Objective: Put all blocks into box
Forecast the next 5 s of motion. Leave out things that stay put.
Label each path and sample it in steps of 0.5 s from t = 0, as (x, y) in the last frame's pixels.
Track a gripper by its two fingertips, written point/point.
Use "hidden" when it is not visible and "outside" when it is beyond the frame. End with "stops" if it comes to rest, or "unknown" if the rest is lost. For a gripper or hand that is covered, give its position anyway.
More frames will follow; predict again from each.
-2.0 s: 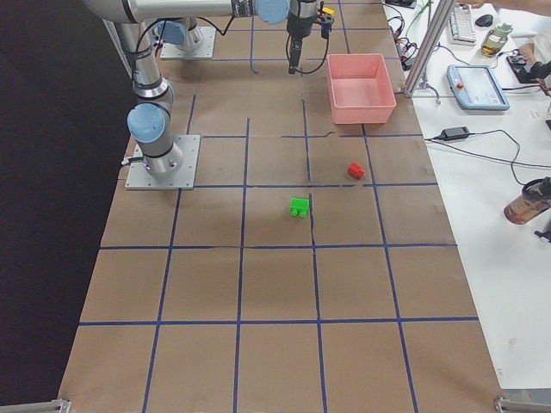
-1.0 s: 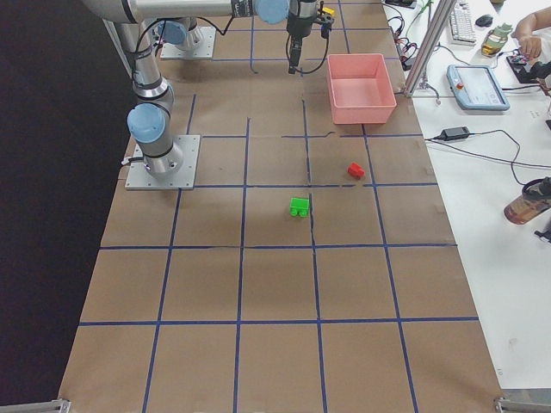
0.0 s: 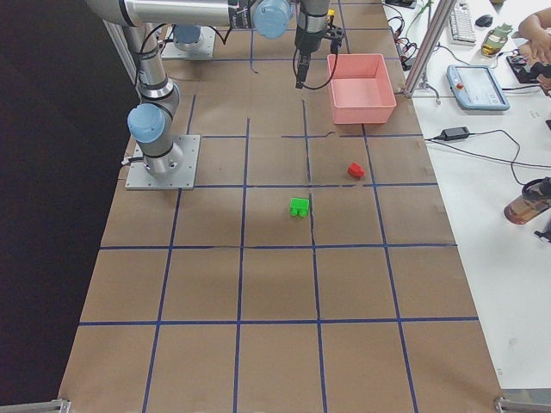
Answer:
green block: (300, 207) (300, 207) (300, 207) (300, 207) (300, 207) (300, 207) (300, 207) (303, 207) (305, 206) (311, 204) (319, 202)
blue block: hidden hidden hidden (282, 12) (282, 12) (284, 9) (291, 7) (309, 7) (327, 8) (341, 20) (352, 41)
robot's left gripper: outside outside outside/(294, 3) (290, 5)/(285, 12) (286, 11)/(281, 18) (285, 13)/(281, 18) (288, 12)/(288, 12) (301, 7)/(301, 8) (327, 13)/(327, 14) (348, 30)/(349, 31) (354, 49)/(355, 51)
robot's right gripper: (301, 70)/(298, 86) (305, 95)/(303, 115) (306, 131)/(306, 154) (313, 163)/(313, 186) (309, 185)/(309, 207) (300, 195)/(299, 216) (296, 198)/(296, 218) (297, 202)/(296, 216) (302, 205)/(302, 214) (304, 209)/(304, 212) (317, 206)/(317, 209)

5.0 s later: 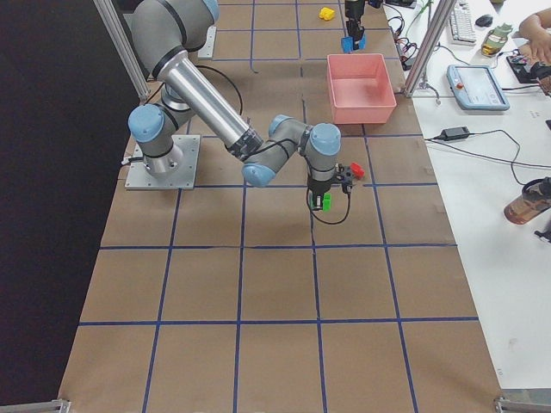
green block: (320, 201) (345, 162) (355, 114) (353, 95) (348, 95) (344, 95) hidden hidden hidden (344, 95) (344, 95)
blue block: (353, 43) hidden (357, 81) (357, 81) (357, 81) (357, 81) hidden hidden hidden (357, 81) (357, 81)
yellow block: (326, 14) (326, 14) hidden hidden hidden (326, 14) (327, 13) (327, 12) (330, 14) (343, 27) (346, 45)
robot's left gripper: (354, 50)/(356, 52) (352, 42)/(359, 47) (351, 25)/(356, 32) (339, 13)/(339, 21) (331, 3)/(325, 11) (329, 8)/(321, 16) (329, 14)/(320, 21) (327, 17)/(322, 22) (328, 13)/(325, 18) (341, 23)/(343, 29) (346, 47)/(349, 54)
robot's right gripper: (319, 206)/(319, 209) (338, 175)/(338, 178) (353, 119)/(354, 122) (347, 87)/(348, 90) (348, 83)/(350, 88) (348, 73)/(353, 87) (346, 71)/(351, 87) (356, 93)/(357, 111) (364, 127)/(361, 145) (360, 153)/(353, 170) (360, 164)/(351, 180)

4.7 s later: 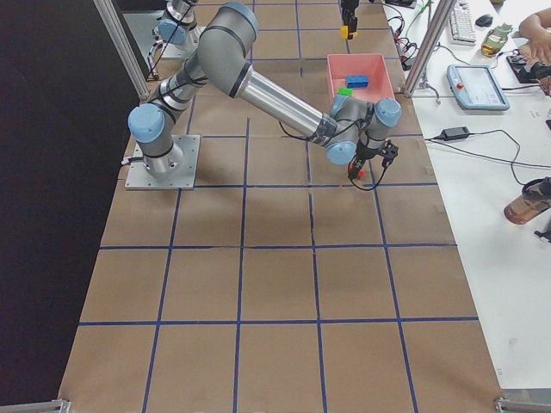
red block: (356, 170) (356, 170) (356, 170) (362, 152) (371, 123) (366, 97) (356, 78) hidden hidden hidden hidden
yellow block: (348, 33) (344, 54) (340, 76) (339, 83) stops
robot's left gripper: (345, 32)/(348, 38) (345, 56)/(348, 64) (345, 49)/(348, 59) (327, 21)/(327, 31) outside/(308, 6) outside stops
robot's right gripper: (359, 160)/(351, 177) (361, 164)/(351, 180) (359, 168)/(354, 178) (365, 164)/(362, 170) (379, 132)/(376, 139) (370, 88)/(369, 94) (355, 79)/(353, 85) (353, 77)/(351, 90) (357, 64)/(355, 81) (345, 60)/(345, 77) (320, 59)/(321, 76)

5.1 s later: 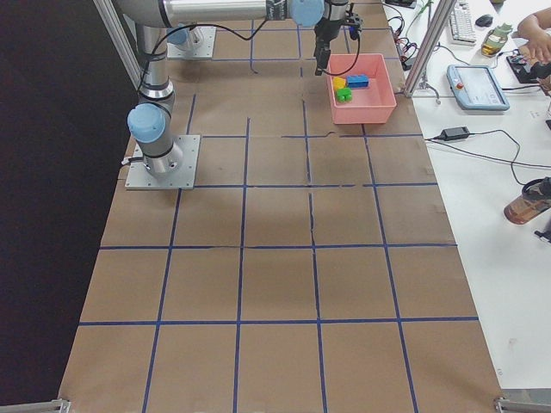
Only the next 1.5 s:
robot's right gripper: (316, 58)/(317, 75) (297, 54)/(297, 71) stops

